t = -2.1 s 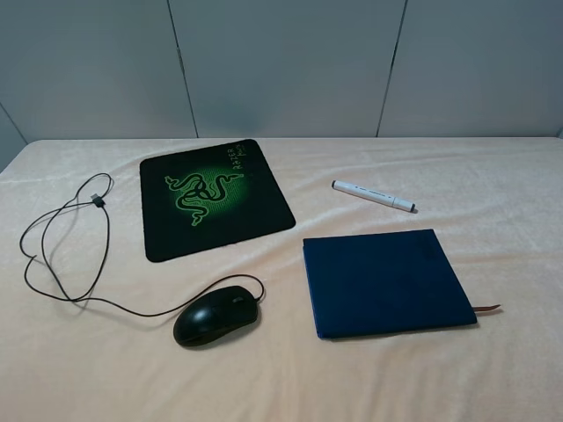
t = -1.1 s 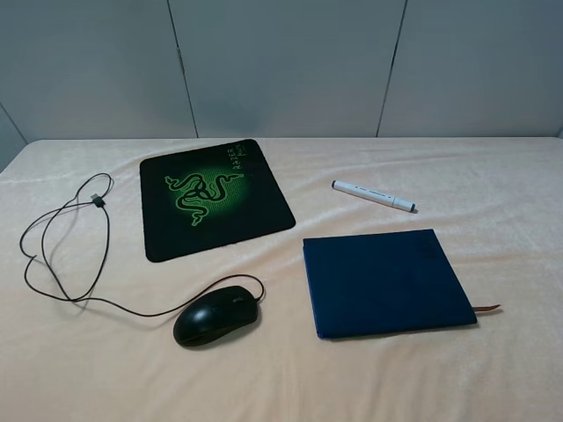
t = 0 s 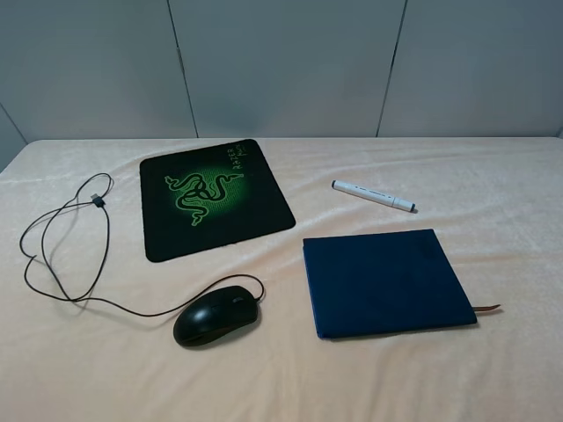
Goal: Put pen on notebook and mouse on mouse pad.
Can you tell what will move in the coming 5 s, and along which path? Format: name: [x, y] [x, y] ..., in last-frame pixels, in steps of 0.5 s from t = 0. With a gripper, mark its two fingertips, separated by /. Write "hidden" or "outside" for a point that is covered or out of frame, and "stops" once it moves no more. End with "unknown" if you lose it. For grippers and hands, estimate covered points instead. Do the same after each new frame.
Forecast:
right gripper: outside [460, 99]/[457, 90] [413, 127]/[415, 115] [361, 164]/[367, 150] [352, 179]/[360, 164] [354, 188]/[362, 172] [358, 194]/[366, 179] [363, 197]/[372, 182] [358, 207]/[369, 190] [358, 212]/[369, 193] [361, 206]/[368, 193]

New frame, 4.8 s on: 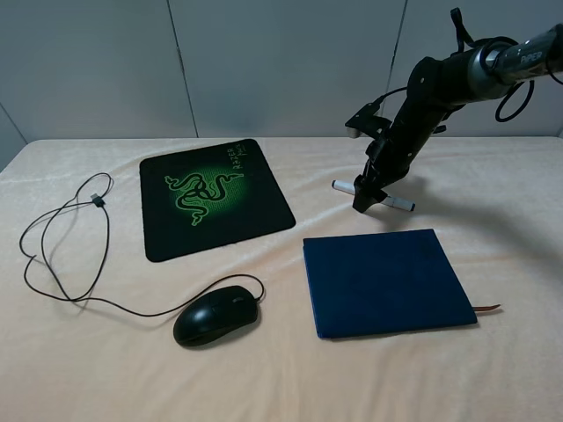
white marker pen: [373, 196] [374, 196] [376, 190] [382, 177] [387, 164] [373, 170] [358, 178] [348, 190] [374, 231] [395, 267] [385, 266]
right gripper: [359, 209]/[368, 194] [363, 203]/[369, 192] [367, 194]/[371, 184] [371, 181]/[376, 170] [375, 167]/[380, 157] [361, 174]/[367, 163] [346, 183]/[352, 171] [336, 197]/[343, 184] [366, 246]/[373, 228] [392, 291]/[397, 267] [383, 292]/[389, 267]

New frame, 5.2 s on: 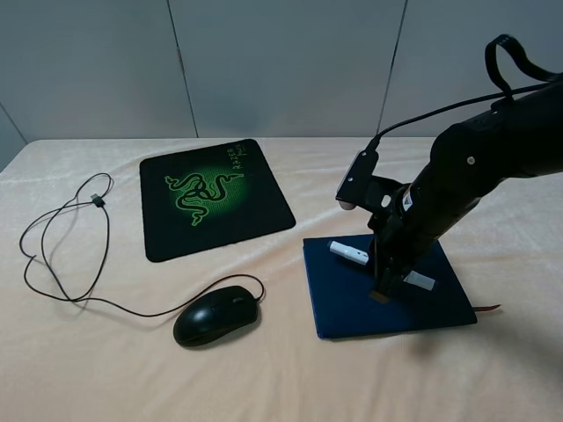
right gripper: [380, 291]/[386, 266] [380, 291]/[386, 266] [371, 295]/[388, 261] [371, 292]/[390, 257] [401, 263]/[420, 230] [510, 261]/[522, 234] outside outside outside outside outside

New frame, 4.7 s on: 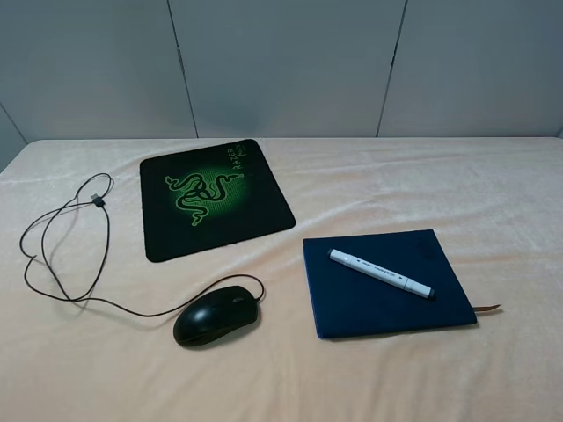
left gripper: outside outside outside outside outside outside outside [97, 303]/[79, 247] [163, 339]/[137, 279] [210, 350]/[176, 292] [237, 355]/[201, 297]

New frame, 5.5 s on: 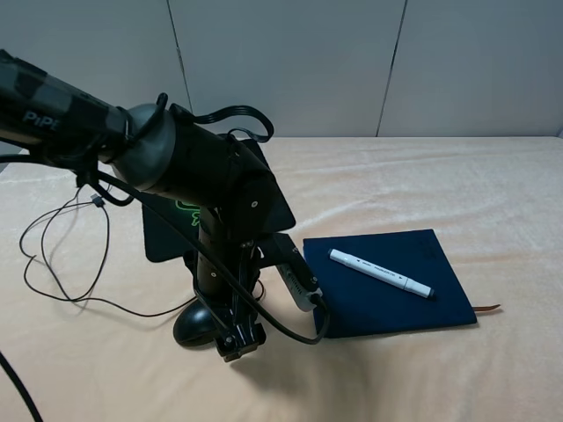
black wired mouse: [216, 316] [216, 316] [216, 316] [219, 326] [221, 317] [221, 279] [221, 236] [204, 191] [168, 159] [172, 169] [180, 177]
left gripper: [233, 355]/[201, 298] [234, 356]/[201, 300] [234, 356]/[201, 301] [229, 350]/[207, 308] [232, 337]/[210, 298] [236, 296]/[208, 261] [239, 249]/[205, 220] [224, 200]/[184, 178] [185, 168]/[150, 153] [189, 177]/[154, 163] [197, 183]/[159, 168]

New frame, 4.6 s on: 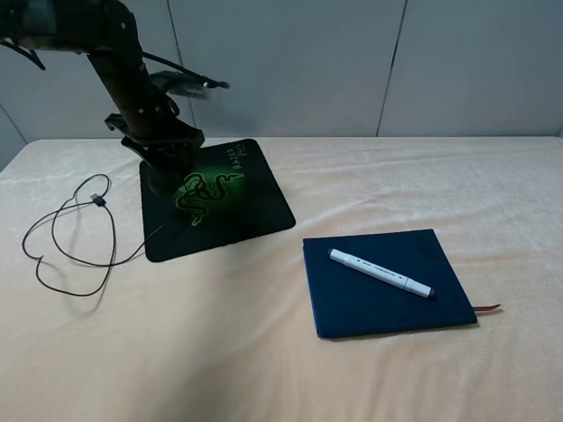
black wired mouse: [173, 171] [181, 178] [188, 185] [194, 190] stops
left gripper: [190, 179]/[156, 165] [198, 183]/[159, 168] [207, 188]/[163, 171] [211, 188]/[162, 171] [198, 175]/[147, 161] [162, 115]/[100, 102] [102, 67]/[32, 52] outside outside outside outside

